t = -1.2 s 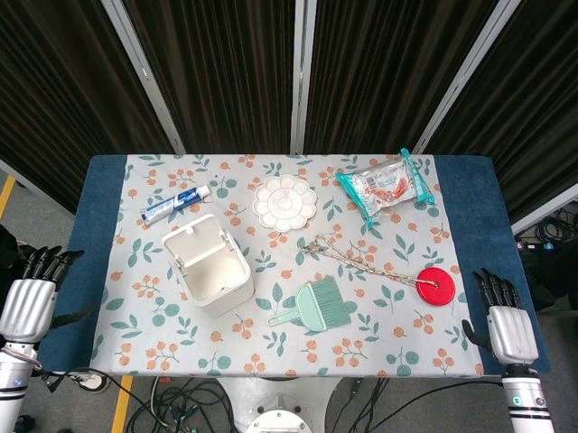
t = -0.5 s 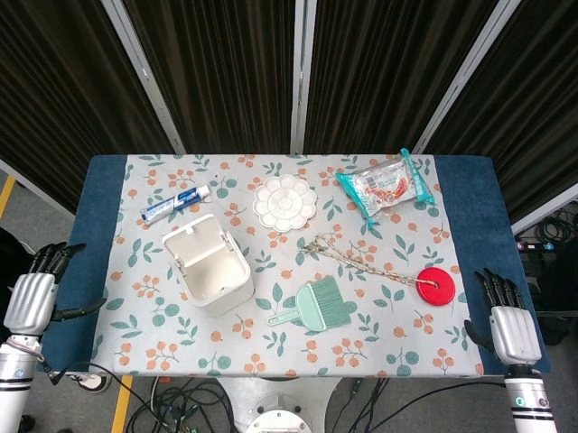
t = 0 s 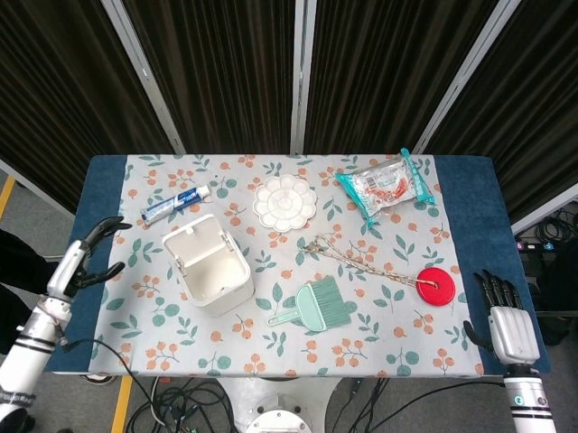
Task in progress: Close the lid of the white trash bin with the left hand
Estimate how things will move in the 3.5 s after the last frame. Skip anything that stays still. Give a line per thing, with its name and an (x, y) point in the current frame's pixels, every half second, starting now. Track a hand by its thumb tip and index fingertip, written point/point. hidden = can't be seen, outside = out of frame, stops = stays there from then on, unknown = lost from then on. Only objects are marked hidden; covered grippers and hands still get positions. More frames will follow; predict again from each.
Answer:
left robot hand: (124, 264)/(131, 226) (173, 256)/(191, 221) (191, 290)/(212, 246) (202, 313)/(214, 260) (208, 325)/(219, 267) (209, 332)/(222, 272) (210, 333)/(224, 275) (192, 317)/(197, 256)

